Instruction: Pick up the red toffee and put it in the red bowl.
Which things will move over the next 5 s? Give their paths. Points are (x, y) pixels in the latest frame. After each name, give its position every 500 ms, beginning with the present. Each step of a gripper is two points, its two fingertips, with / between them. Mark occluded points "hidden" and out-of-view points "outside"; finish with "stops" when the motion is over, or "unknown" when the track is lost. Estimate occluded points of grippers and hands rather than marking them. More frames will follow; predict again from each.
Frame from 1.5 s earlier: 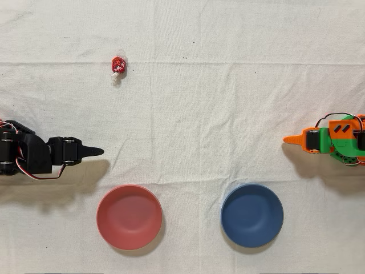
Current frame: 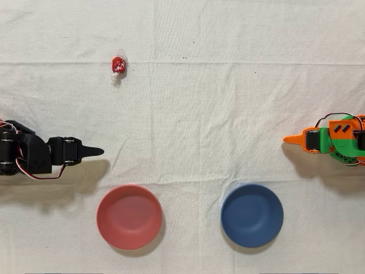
gripper: (101, 151)/(101, 151) (101, 151)/(101, 151) (102, 151)/(102, 151) (99, 151)/(99, 151) (103, 122)/(103, 122) (102, 100)/(102, 100) (103, 75)/(103, 75) (111, 64)/(112, 63) (112, 65)/(127, 51) (109, 69)/(127, 51) (109, 68)/(127, 50)

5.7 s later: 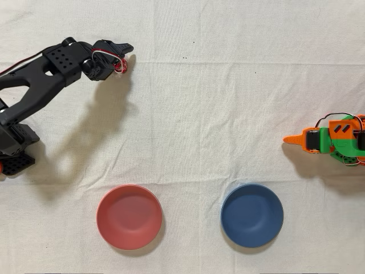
red wrapped toffee: (120, 66) (124, 67) (125, 72) (122, 80) (124, 99) (123, 153) (123, 206) (126, 216) (134, 220) (143, 216) (143, 216)
gripper: (115, 68)/(132, 51) (120, 69)/(132, 57) (122, 74)/(126, 70) (120, 78)/(124, 74) (124, 93)/(128, 89) (132, 150)/(137, 148) (125, 201)/(129, 200) (131, 214)/(136, 213) (129, 228)/(143, 229) (128, 240)/(150, 244) (128, 230)/(129, 230)

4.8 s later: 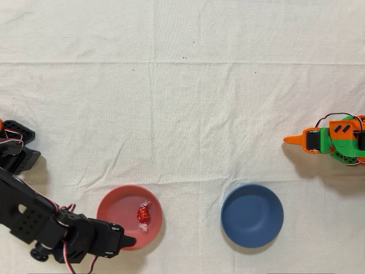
gripper: (127, 238)/(136, 241) (126, 205)/(126, 205) (115, 165)/(115, 165) (113, 149)/(113, 149) (102, 144)/(102, 144) stops

